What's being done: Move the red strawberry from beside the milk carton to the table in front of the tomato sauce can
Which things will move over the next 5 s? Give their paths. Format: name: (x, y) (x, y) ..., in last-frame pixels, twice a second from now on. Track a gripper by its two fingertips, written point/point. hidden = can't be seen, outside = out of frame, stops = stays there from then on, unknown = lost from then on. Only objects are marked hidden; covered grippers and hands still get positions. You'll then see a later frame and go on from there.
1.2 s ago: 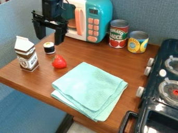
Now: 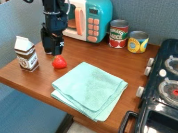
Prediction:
red strawberry: (59, 62) (59, 62) (59, 62) (59, 62) (60, 62) (61, 60) (65, 41) (83, 46) (94, 49) (96, 52) (97, 54)
black robot gripper: (48, 52)/(56, 55) (49, 53)/(56, 58) (50, 54)/(58, 60) (52, 56)/(59, 63) (51, 61)/(59, 67) (52, 62)/(61, 67) (57, 44)/(68, 49) (75, 49)/(85, 53) (86, 52)/(96, 56) (88, 55)/(98, 59) (88, 58)/(98, 62)

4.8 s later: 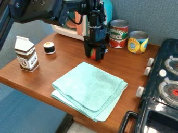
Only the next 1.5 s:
black robot gripper: (88, 57)/(98, 61) (84, 57)/(95, 61) (66, 50)/(78, 55) (48, 43)/(61, 49)

